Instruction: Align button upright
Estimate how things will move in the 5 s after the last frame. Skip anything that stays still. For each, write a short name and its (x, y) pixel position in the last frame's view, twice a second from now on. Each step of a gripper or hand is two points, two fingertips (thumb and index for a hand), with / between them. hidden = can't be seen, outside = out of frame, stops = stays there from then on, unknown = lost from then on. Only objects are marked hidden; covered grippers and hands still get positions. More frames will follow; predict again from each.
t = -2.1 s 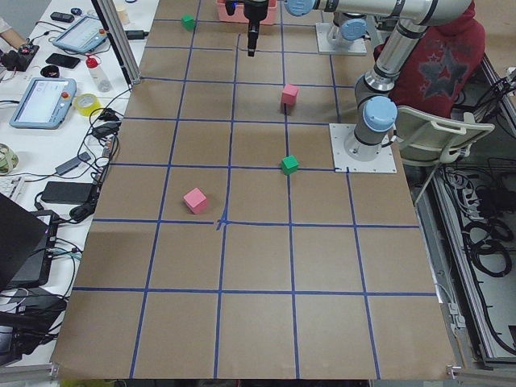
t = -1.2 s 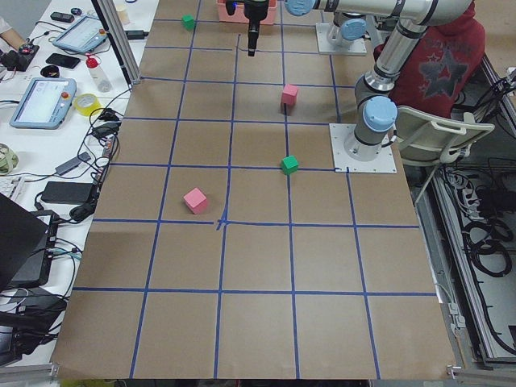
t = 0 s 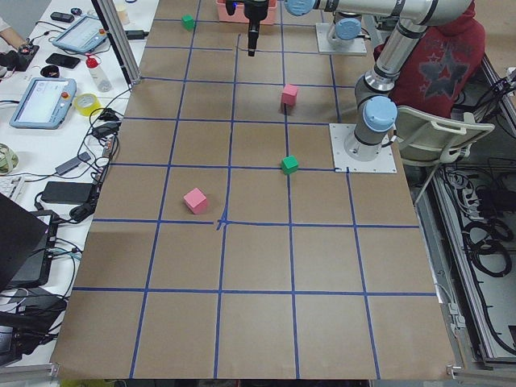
yellow-capped black push button: hidden hidden hidden hidden hidden hidden hidden hidden hidden (219, 3) (212, 26)
robot's right gripper: outside outside outside outside outside (237, 3)/outside (240, 6)/(242, 1) outside outside outside (217, 25)/(217, 20)

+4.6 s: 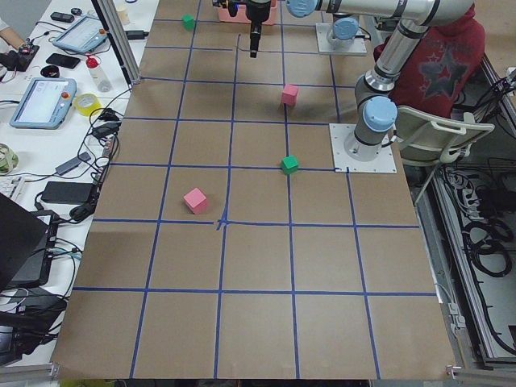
yellow-capped black push button: (219, 3) (211, 29) (205, 51) (205, 64) (206, 73) (209, 77) (212, 80) stops
robot's right gripper: (226, 1)/outside (216, 28)/(216, 24) (210, 54)/(210, 50) (207, 67)/(207, 63) (211, 77)/(211, 73) (214, 81)/(215, 76) (214, 81)/(215, 70) (218, 66)/(218, 53) (227, 34)/(229, 22) (239, 15)/(240, 2) (246, 1)/outside

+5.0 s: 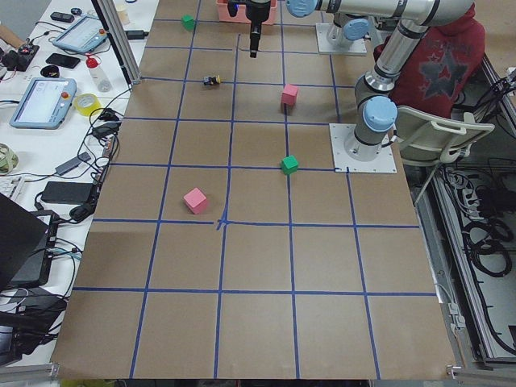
human hand: (27, 44)/(30, 48) (13, 49)/(13, 54) (4, 52)/(2, 58) outside outside outside outside outside outside outside outside
robot's left gripper: (253, 59)/(255, 43) (253, 59)/(255, 43) (253, 59)/(255, 43) (254, 59)/(255, 43) (254, 60)/(255, 44) (241, 68)/(242, 52) (230, 73)/(230, 57) (226, 78)/(225, 63) (218, 81)/(218, 66) (216, 85)/(217, 71) (213, 86)/(215, 73)

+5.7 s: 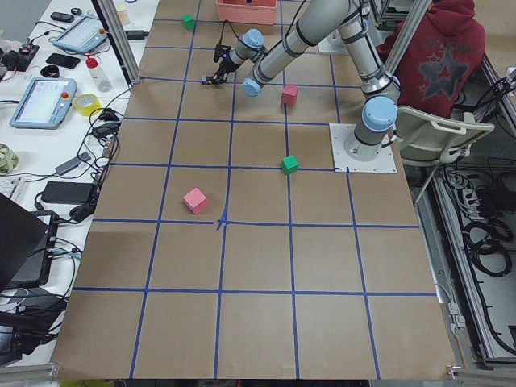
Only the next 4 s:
yellow-capped black push button: (210, 80) (217, 77) (224, 74) (230, 72) (233, 73) stops
human hand: outside outside outside outside outside outside outside (12, 45)/(10, 50) (33, 22)/(38, 18)
robot's left gripper: (215, 84)/(216, 76) (214, 80)/(215, 73) (221, 72)/(221, 66) (236, 70)/(235, 64) (240, 69)/(237, 63) (237, 73)/(234, 67) (236, 74)/(230, 62) (231, 64)/(225, 47) (249, 59)/(248, 43)

